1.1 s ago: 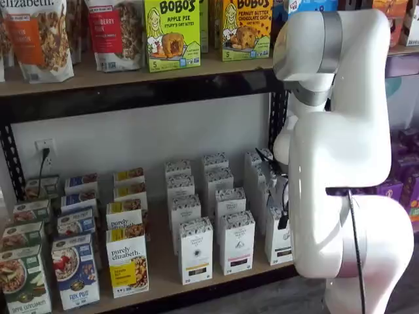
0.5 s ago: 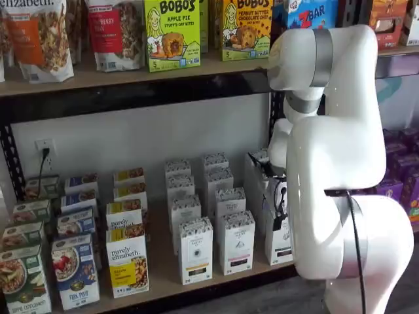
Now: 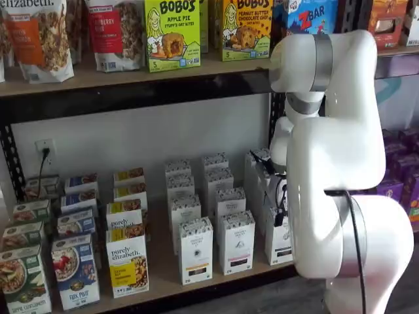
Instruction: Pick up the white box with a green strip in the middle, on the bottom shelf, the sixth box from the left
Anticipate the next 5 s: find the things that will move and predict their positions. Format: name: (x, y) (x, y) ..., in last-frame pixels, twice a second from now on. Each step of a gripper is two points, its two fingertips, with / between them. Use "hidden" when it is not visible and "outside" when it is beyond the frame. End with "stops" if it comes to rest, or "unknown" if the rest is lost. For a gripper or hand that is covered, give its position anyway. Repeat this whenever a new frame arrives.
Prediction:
robot gripper: (278, 226)/(302, 222) (280, 227)/(303, 222) (281, 229)/(304, 225) (282, 231)/(304, 227) (282, 231)/(302, 226) (282, 230)/(300, 226) (282, 232)/(299, 227) (282, 234)/(300, 229) (282, 235)/(300, 230) (281, 232)/(300, 228) (283, 225)/(303, 220)

